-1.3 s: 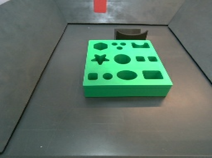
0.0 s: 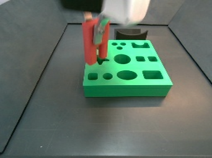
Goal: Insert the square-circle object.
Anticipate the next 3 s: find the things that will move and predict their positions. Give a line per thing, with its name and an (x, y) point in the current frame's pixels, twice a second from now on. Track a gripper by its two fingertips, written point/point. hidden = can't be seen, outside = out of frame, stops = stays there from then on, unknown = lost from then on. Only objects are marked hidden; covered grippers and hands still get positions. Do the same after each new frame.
red square-circle peg: (96, 40) (96, 48) (94, 53) (99, 57) (104, 59) (98, 58) (99, 59)
robot gripper: (97, 44)/(89, 37) (94, 52)/(91, 44) (90, 56)/(90, 48) (94, 59)/(95, 51) (98, 61)/(99, 53) (93, 61)/(94, 53) (94, 62)/(95, 53)

